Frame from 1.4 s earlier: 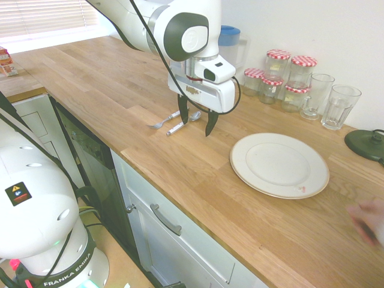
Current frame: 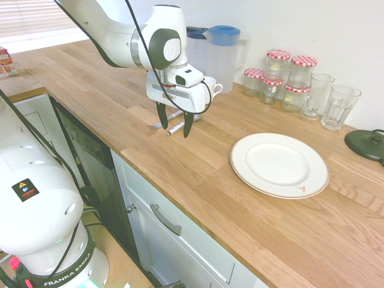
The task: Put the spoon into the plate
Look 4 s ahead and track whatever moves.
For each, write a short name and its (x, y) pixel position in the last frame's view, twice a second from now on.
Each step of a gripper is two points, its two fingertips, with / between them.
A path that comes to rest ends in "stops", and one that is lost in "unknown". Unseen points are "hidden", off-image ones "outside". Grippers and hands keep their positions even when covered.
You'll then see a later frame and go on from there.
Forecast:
white-handled spoon: (184, 123) (184, 123) (183, 123) (181, 122) (186, 112) (211, 113) (253, 136) (269, 146) (281, 153)
robot gripper: (165, 129)/(185, 138) (168, 128)/(184, 136) (168, 128)/(177, 133) (168, 128)/(172, 131) (173, 118)/(178, 121) (198, 120)/(202, 122) (239, 143)/(243, 147) (255, 153)/(259, 157) (267, 161)/(271, 164)

